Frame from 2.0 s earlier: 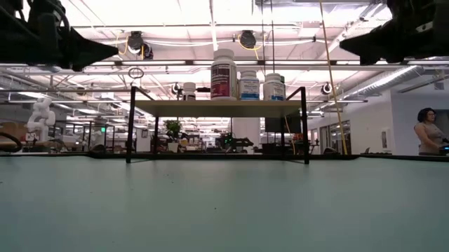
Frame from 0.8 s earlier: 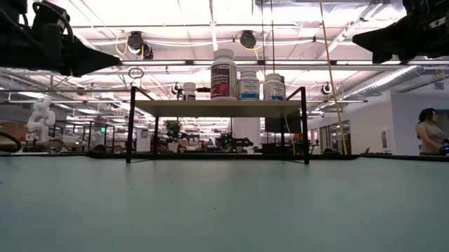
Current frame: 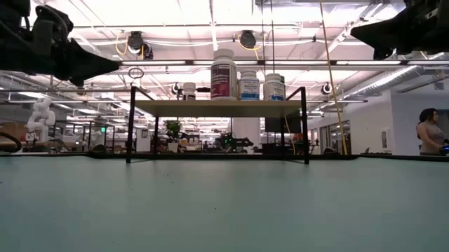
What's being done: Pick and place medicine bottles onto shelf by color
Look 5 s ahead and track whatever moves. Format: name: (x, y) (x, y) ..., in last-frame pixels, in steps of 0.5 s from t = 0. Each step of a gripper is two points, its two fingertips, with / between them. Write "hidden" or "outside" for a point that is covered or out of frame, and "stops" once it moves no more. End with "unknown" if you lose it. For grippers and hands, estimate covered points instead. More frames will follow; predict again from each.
robot's left gripper: (119, 66)/(119, 66) (119, 63)/(119, 63) (120, 58)/(119, 57) (119, 63)/(119, 62) (117, 56)/(117, 56) (108, 51)/(108, 50) (110, 60)/(109, 59) stops
robot's right gripper: (353, 29)/(353, 29) (356, 35)/(356, 35) (356, 43)/(356, 43) (356, 48)/(356, 48) (356, 51)/(356, 51) (353, 50)/(353, 50) (353, 51)/(353, 51) (353, 55)/(353, 55) (350, 65)/(350, 65) (350, 70)/(350, 70) (350, 69)/(350, 69)

